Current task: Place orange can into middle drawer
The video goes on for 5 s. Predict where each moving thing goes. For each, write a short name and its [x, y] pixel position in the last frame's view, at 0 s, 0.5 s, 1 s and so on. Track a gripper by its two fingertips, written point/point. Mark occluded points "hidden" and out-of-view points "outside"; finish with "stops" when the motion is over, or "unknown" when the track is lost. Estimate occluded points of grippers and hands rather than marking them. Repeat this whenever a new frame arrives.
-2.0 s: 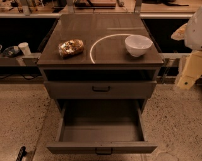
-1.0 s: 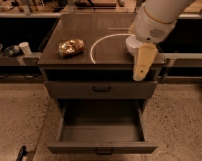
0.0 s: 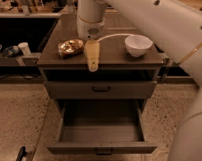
orange can: [71, 48] [71, 48] [71, 48] [71, 48] [71, 48] [71, 48] [71, 48] [71, 48] [71, 49] [71, 51] [74, 56]
robot gripper: [93, 70]/[80, 34] [94, 69]/[79, 35] [95, 67]/[78, 36] [93, 61]/[74, 32] [90, 58]/[70, 31] [86, 57]/[67, 31] [82, 56]/[64, 31] [78, 56]/[64, 38] [74, 55]/[67, 44] [74, 59]/[67, 47] [76, 64]/[69, 51]

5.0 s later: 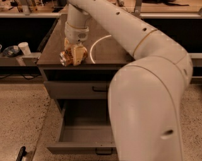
orange can: [74, 56] [76, 64] [79, 78] [86, 86] [93, 93] [98, 100] [99, 104] [102, 114] [104, 119] [105, 121] [108, 125]
robot gripper: [76, 64]/[69, 51] [79, 73]/[71, 59] [80, 87]/[74, 73] [86, 95]/[82, 81] [92, 103]/[89, 88] [96, 109]/[95, 95] [97, 113]/[95, 98] [101, 122]/[99, 109] [103, 127]/[100, 114] [105, 129]/[102, 116] [107, 132]/[105, 120]

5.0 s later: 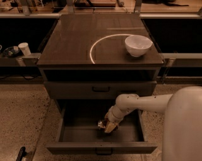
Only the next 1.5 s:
robot gripper: [107, 132]/[105, 120] [108, 133]/[106, 121] [110, 133]/[108, 122] [111, 137]/[109, 115]

